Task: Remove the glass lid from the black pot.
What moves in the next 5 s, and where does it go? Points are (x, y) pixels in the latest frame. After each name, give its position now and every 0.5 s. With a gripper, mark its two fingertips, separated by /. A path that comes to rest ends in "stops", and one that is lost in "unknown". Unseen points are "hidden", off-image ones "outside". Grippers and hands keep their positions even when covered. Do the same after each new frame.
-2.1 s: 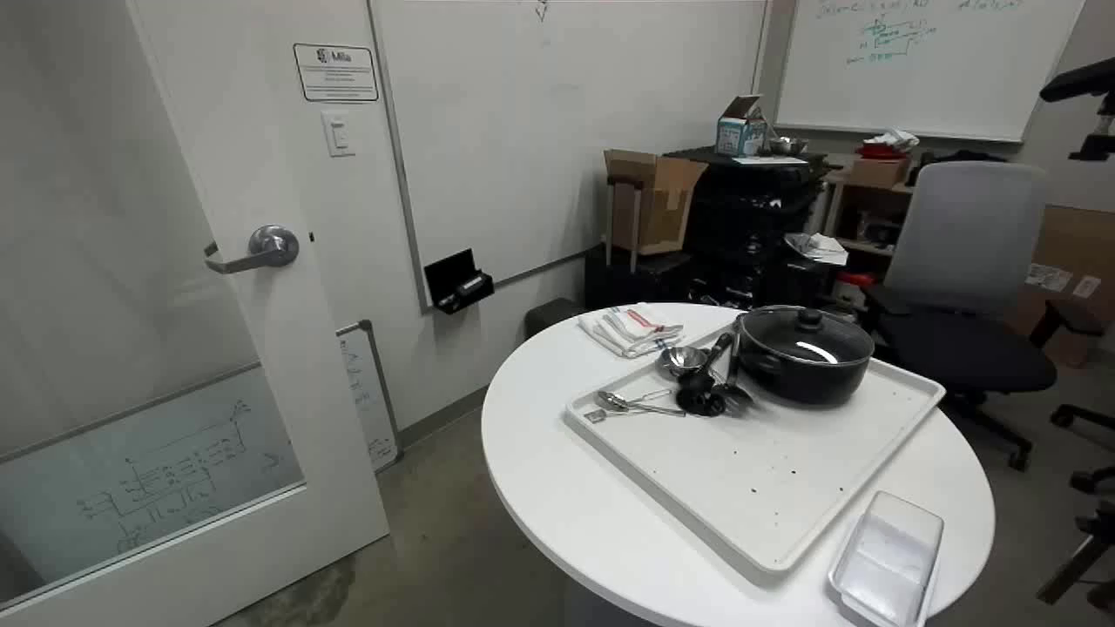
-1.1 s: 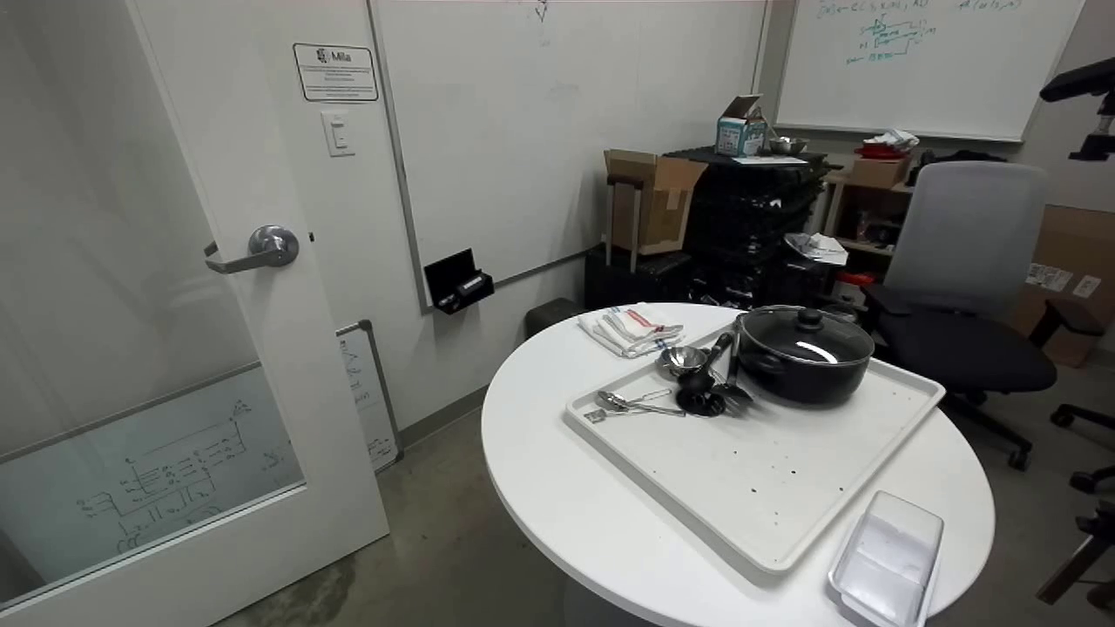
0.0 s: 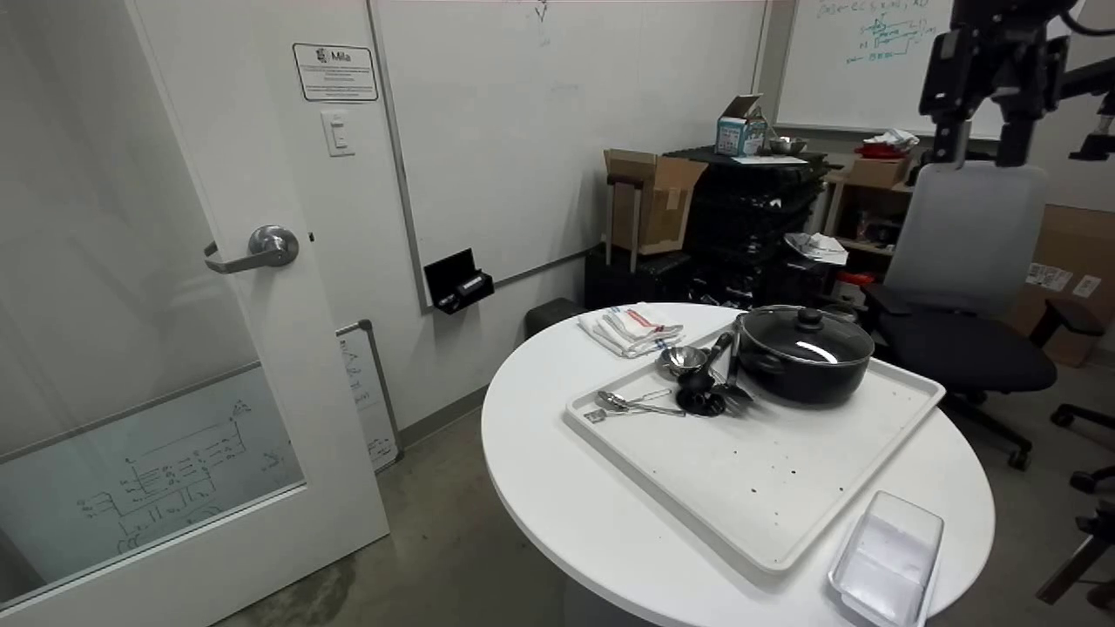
gripper: (1007, 166)/(947, 171) (914, 207)/(844, 204) (882, 232)/(817, 228) (881, 250)/(820, 245) (878, 269)/(820, 259) (868, 281)/(816, 270) (866, 286)/(819, 275) (859, 301)/(815, 289) (849, 305)/(807, 293) stops

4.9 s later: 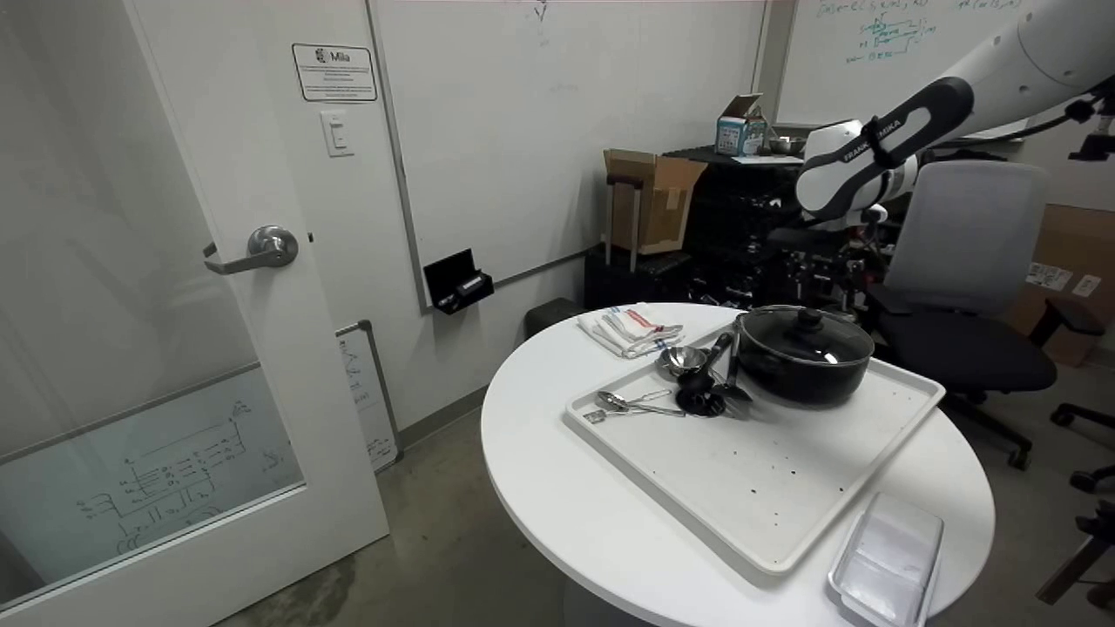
gripper: (846, 310)/(805, 299) (843, 307)/(803, 297) (843, 308)/(803, 299) (837, 313)/(797, 303) (836, 319)/(796, 308) (826, 322)/(800, 314) (823, 319)/(803, 313) (823, 320)/(802, 313) (824, 321)/(802, 313) (824, 324)/(800, 317) (822, 315)/(797, 308)

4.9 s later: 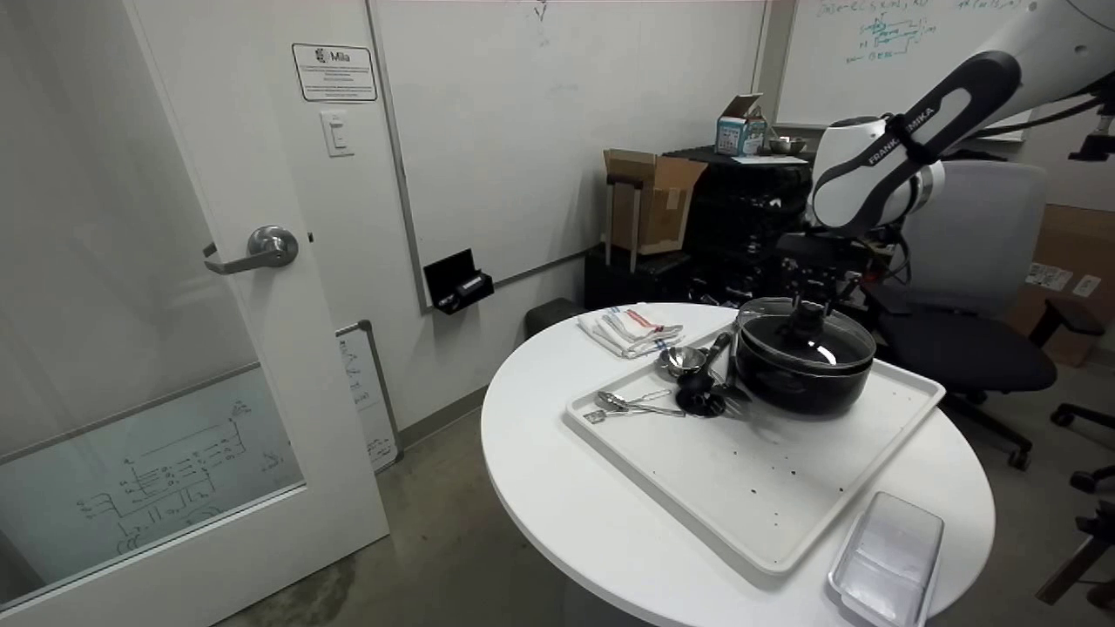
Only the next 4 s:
glass lid with black knob: (807, 333) (784, 337) (755, 358) (749, 387) (744, 417) (757, 444) (771, 460) (774, 467) (772, 469)
gripper: (823, 316)/(799, 309) (798, 315)/(773, 310) (768, 331)/(741, 330) (745, 346)/(718, 349) (739, 379)/(712, 387) (755, 413)/(731, 425) (764, 425)/(744, 440) (769, 432)/(753, 449) (771, 426)/(751, 453)

